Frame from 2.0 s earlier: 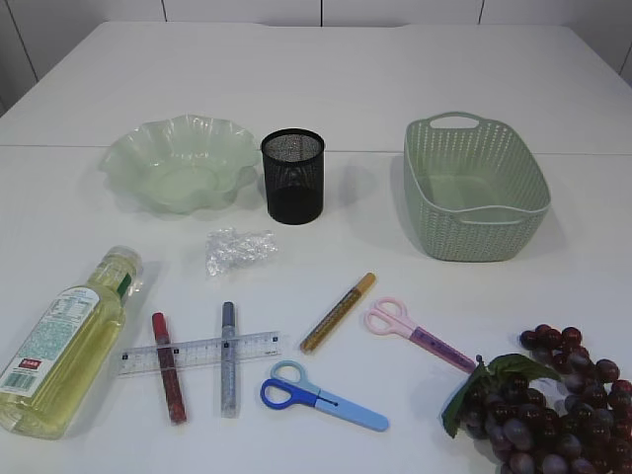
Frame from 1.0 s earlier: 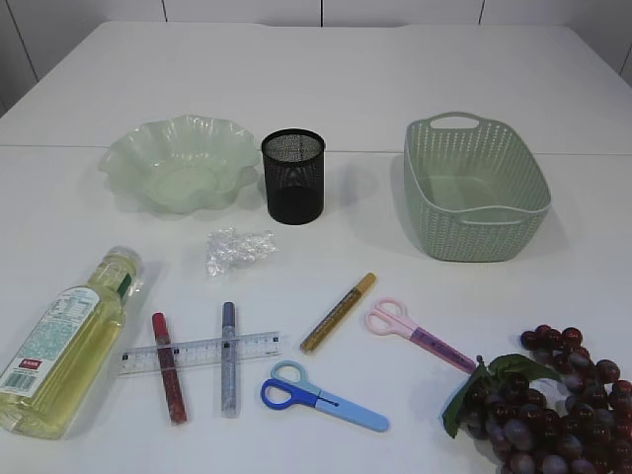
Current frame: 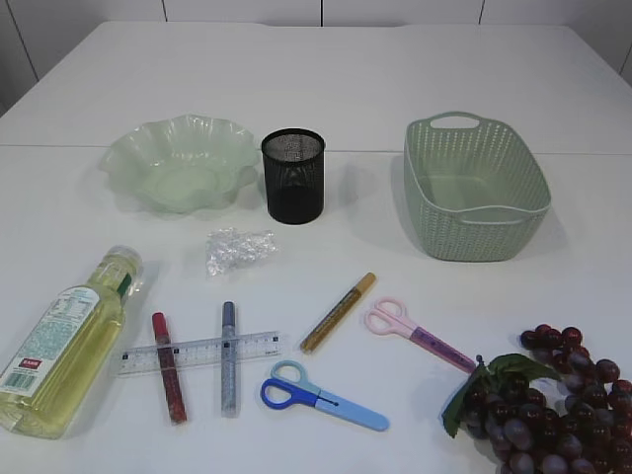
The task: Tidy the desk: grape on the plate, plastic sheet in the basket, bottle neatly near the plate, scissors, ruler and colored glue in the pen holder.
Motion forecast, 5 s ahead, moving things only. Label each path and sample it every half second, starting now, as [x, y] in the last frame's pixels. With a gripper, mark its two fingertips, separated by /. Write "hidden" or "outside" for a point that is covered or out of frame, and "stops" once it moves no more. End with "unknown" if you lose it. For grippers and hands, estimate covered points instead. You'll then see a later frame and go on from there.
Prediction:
bunch of dark red grapes: [548, 415] [548, 415] [548, 415] [548, 415] [548, 415] [548, 415] [547, 413] [546, 411] [548, 397] [552, 377] [549, 364]
robot's right gripper: outside outside outside [587, 389]/outside [574, 406]/outside [565, 411]/[624, 427] [571, 407]/[607, 419] [579, 408]/[595, 413] [568, 381]/[581, 385] [561, 326]/[573, 331] [554, 303]/[565, 308]

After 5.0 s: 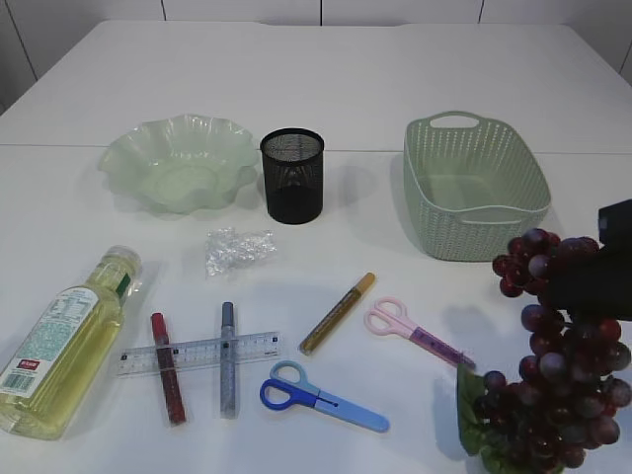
bunch of dark red grapes: [548, 363] [514, 283] [480, 202] [450, 176] [455, 165] [458, 159] [461, 163] [458, 160] [455, 158] [434, 129] [394, 90]
robot's left gripper: outside outside outside/[29, 246] [138, 170]/[164, 181] [325, 157]/[363, 184] [431, 109]/[491, 137] [504, 152]/[573, 190] [531, 152]/[593, 184] [556, 163]/[580, 176] [538, 131]/[559, 142] [498, 80]/[517, 87]
robot's right gripper: [552, 301]/[563, 306] [522, 175]/[530, 183] [503, 49]/[506, 64] outside outside outside outside outside outside outside outside/[491, 21]

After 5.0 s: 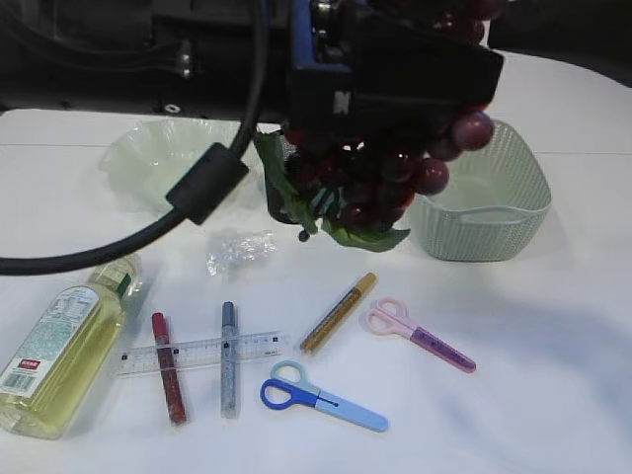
bunch of dark red grapes: [390, 87] [292, 57] [235, 52] [178, 46] [157, 76] [157, 118] [195, 128] [219, 142] [219, 148] stops
robot's left gripper: [491, 76]/[510, 83] [367, 31]/[380, 33] [200, 10]/[214, 11] [195, 22]/[209, 23] [207, 78]/[219, 79] [189, 115]/[200, 116] [185, 112]/[215, 115] [186, 115]/[215, 114] [174, 121]/[203, 121] [112, 159]/[145, 164] [65, 124]/[101, 129]
robot's right gripper: outside/[491, 21] outside/[494, 21] [554, 170]/[612, 183] [606, 209]/outside [594, 223]/outside [586, 237]/outside [587, 237]/outside [588, 241]/outside [586, 241]/outside [584, 245]/outside [598, 257]/outside

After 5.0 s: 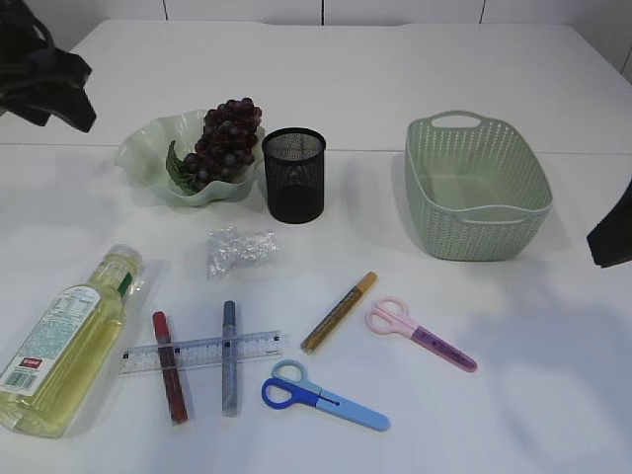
robot's left gripper: [61, 127]/[97, 131] outside/[39, 188] outside outside outside/[2, 260] outside/[2, 265] outside/[4, 270] stops
robot's right gripper: [599, 258]/outside [600, 261]/outside [594, 241]/outside [598, 235]/outside [564, 214]/[628, 216] [390, 147]/[449, 143] [265, 183]/[317, 180] [239, 229]/[287, 230] [234, 232]/[280, 235] [236, 245]/[279, 249] [234, 236]/[277, 241]

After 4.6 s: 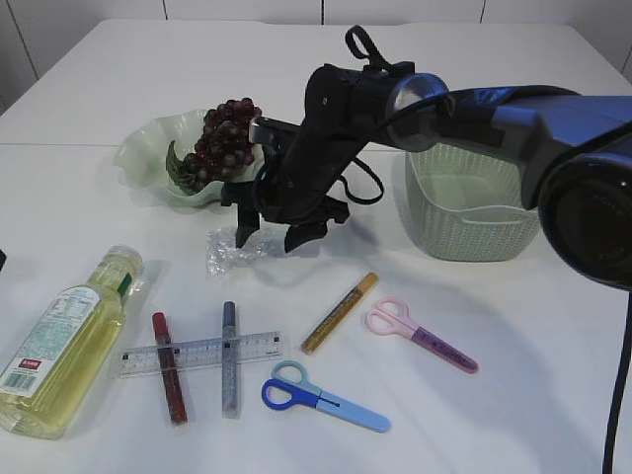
crumpled clear plastic sheet: [239, 250] [239, 249] [235, 248] [227, 246] [222, 244] [220, 245] [218, 245] [217, 247] [224, 256] [246, 238] [275, 201]
robot's right gripper: [236, 243]/[279, 247] [235, 236]/[278, 240] [235, 239]/[276, 245] [238, 245]/[265, 250] [247, 250]/[249, 250] [204, 228]/[248, 242] [184, 234]/[227, 257] [208, 238]/[231, 250] [228, 250]/[229, 250] [253, 254]/[254, 254] [273, 206]/[275, 206]

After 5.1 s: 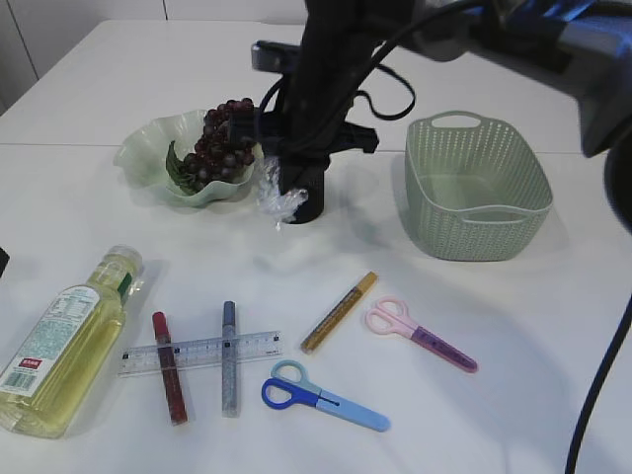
crumpled clear plastic sheet: [279, 195] [399, 130] [466, 137] [459, 210] stops
robot's left gripper: outside/[7, 270] outside/[7, 270] outside/[7, 272] outside/[9, 271] outside/[9, 272] outside/[11, 268] outside/[37, 295] [34, 305]/[73, 313] [30, 326]/[91, 337] [52, 322]/[112, 329] [56, 345]/[113, 353]
robot's right gripper: [284, 189]/[285, 189] [417, 94]/[419, 94] [484, 83]/[493, 82] [461, 85]/[490, 84] [461, 157]/[491, 153] [550, 165]/[586, 156] outside outside stops

